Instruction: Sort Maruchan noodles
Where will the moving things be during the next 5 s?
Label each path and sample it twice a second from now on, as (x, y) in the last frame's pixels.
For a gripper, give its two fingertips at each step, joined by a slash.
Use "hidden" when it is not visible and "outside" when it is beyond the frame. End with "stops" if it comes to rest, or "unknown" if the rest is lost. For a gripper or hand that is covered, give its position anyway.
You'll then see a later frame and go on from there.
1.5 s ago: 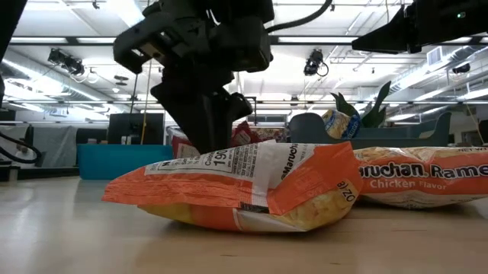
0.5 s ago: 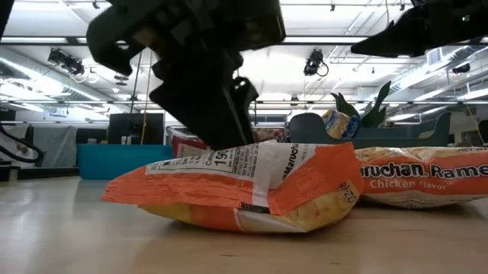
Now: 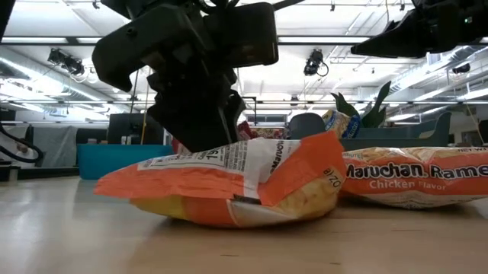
orange Maruchan ramen packet: (226, 180) (213, 159) (200, 137) (186, 116) (172, 104) (159, 104) (128, 117) (121, 128) (134, 140) (137, 156) hidden
robot's left gripper: (238, 184)/(231, 187) (231, 187)/(229, 188) (186, 131)/(185, 131) (175, 92)/(175, 93) (173, 83)/(173, 83) (157, 75)/(157, 75) (134, 92)/(134, 93) (112, 104)/(112, 104) (132, 121)/(132, 121) (142, 144)/(142, 145) (148, 117)/(144, 126)

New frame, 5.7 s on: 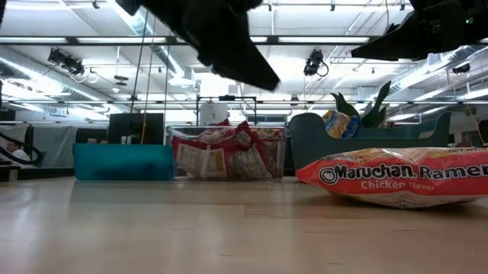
orange Maruchan ramen packet: (404, 177) (404, 177) (404, 177) (409, 176) (412, 171) (375, 165) (287, 169) (217, 172) stops
robot's left gripper: (274, 86)/(276, 81) (308, 149)/(308, 142) (296, 172)/(304, 173) (300, 192)/(310, 194) (312, 187)/(316, 187) (295, 111)/(295, 111) (216, 68)/(216, 68) (179, 110)/(180, 109) (149, 169)/(151, 173) (136, 164)/(133, 171) (160, 180)/(157, 189)

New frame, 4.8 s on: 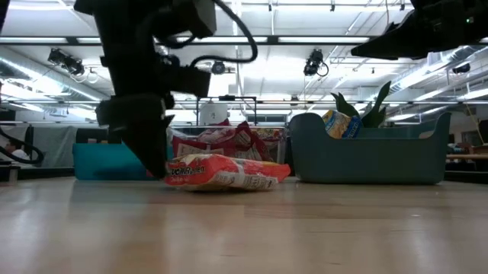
orange Maruchan ramen packet: (220, 172) (219, 171) (200, 154) (161, 103) (161, 67) (148, 92) (135, 118) (127, 135) (125, 141) (124, 147) (124, 147)
robot's left gripper: (164, 169)/(162, 177) (160, 185)/(159, 189) (149, 151)/(149, 151) (121, 82)/(121, 82) (126, 57)/(127, 57) (97, 100)/(98, 100) (89, 125)/(93, 128) (102, 111)/(108, 117) (122, 97)/(127, 94) (149, 70)/(148, 64) (145, 63)/(146, 60)
robot's right gripper: (357, 50)/(352, 52) (356, 51)/(351, 53) (356, 51)/(351, 53) (356, 51)/(351, 53) (356, 50)/(351, 52) (356, 51)/(351, 53) (356, 50)/(351, 52) (359, 54)/(353, 56) (374, 37)/(365, 44) (378, 54)/(372, 64) (377, 75)/(378, 83)

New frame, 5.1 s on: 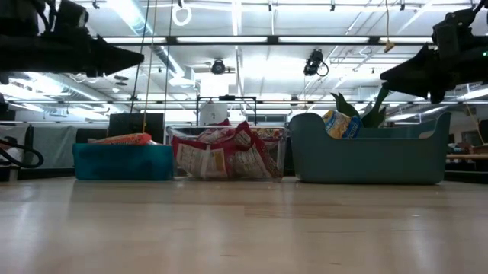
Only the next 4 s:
robot's left gripper: (144, 60)/(144, 58) (137, 60)/(134, 54) stops
robot's right gripper: (378, 77)/(380, 85) (383, 72)/(387, 81) (385, 62)/(383, 74) stops

